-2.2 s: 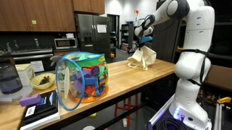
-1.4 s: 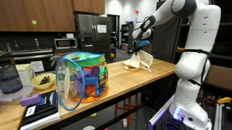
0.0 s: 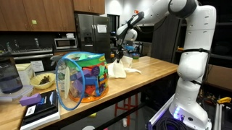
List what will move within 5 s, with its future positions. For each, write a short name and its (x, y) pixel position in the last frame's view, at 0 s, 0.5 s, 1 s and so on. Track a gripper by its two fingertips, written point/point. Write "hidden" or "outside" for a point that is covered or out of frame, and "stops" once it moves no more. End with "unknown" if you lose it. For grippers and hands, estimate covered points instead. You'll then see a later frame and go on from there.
cream canvas tote bag: (119, 67) (120, 68) (121, 68) (124, 68) (132, 67) (141, 66) (148, 66) (146, 65) (137, 66) (127, 66) (117, 67)
gripper: (118, 63)/(118, 63) (118, 64)/(118, 64) (120, 64)/(120, 64) (128, 64)/(128, 64) (137, 65)/(137, 65) (146, 64)/(145, 64) (153, 65)/(153, 65) (152, 65)/(152, 65) (136, 66)/(135, 66) (122, 65)/(122, 65) (116, 64)/(115, 64)

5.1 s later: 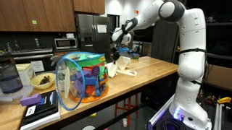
cream canvas tote bag: (116, 67) (115, 65) (121, 63) (132, 62) (143, 64) (139, 66) (135, 69) (124, 70) (118, 67) (115, 62) (123, 59)
gripper: (115, 64)/(115, 64) (113, 62)/(112, 62) (122, 60)/(122, 60) (136, 60)/(136, 60) (148, 64)/(148, 64) (147, 68)/(146, 68) (138, 70)/(138, 70) (127, 69)/(127, 69) (118, 64)/(118, 64) (113, 58)/(113, 58) (122, 53)/(121, 53)

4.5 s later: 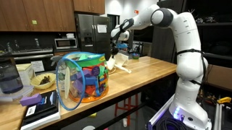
cream canvas tote bag: (115, 61) (124, 59) (137, 56) (147, 55) (150, 63) (146, 70) (134, 71) (123, 69) (117, 66) (113, 64) (123, 60)
gripper: (113, 58)/(113, 58) (122, 53)/(122, 53) (135, 49)/(135, 49) (145, 48)/(144, 49) (150, 59)/(149, 60) (144, 71)/(143, 71) (131, 71)/(131, 71) (120, 66)/(120, 66) (111, 64)/(110, 64) (110, 61)/(110, 61) (122, 56)/(122, 56)

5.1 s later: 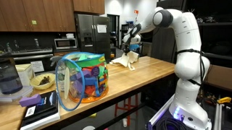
cream canvas tote bag: (125, 59) (129, 52) (132, 44) (135, 37) (130, 36) (127, 40) (125, 50) (125, 60) (123, 65) (121, 71) (124, 74)
gripper: (126, 55)/(126, 55) (135, 48)/(135, 49) (140, 36)/(140, 36) (134, 29)/(134, 29) (128, 25)/(128, 25) (128, 30)/(128, 30) (124, 41)/(124, 41) (126, 54)/(125, 54) (124, 59)/(124, 59) (119, 65)/(118, 65) (128, 70)/(127, 70)

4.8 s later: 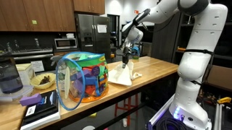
cream canvas tote bag: (121, 74) (129, 73) (136, 72) (149, 68) (156, 65) (144, 62) (132, 59) (120, 61) (107, 64) (112, 68) (121, 71)
gripper: (124, 69)/(124, 69) (133, 71)/(133, 71) (144, 72)/(144, 72) (156, 67)/(156, 67) (161, 59)/(161, 60) (152, 53)/(151, 53) (135, 51)/(135, 51) (118, 53)/(118, 53) (104, 59)/(104, 59) (113, 64)/(113, 64) (129, 66)/(128, 66)

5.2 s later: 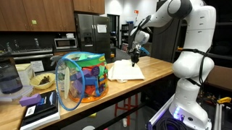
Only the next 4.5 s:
cream canvas tote bag: (125, 71) (136, 69) (141, 67) (140, 65) (132, 62) (123, 61) (114, 62) (108, 64) (108, 66) (115, 68)
gripper: (134, 67)/(133, 67) (144, 68)/(144, 68) (149, 65)/(149, 65) (146, 62)/(146, 62) (136, 57)/(136, 57) (126, 55)/(126, 55) (113, 57)/(113, 57) (106, 59)/(106, 59) (112, 61)/(111, 61) (120, 65)/(120, 65)

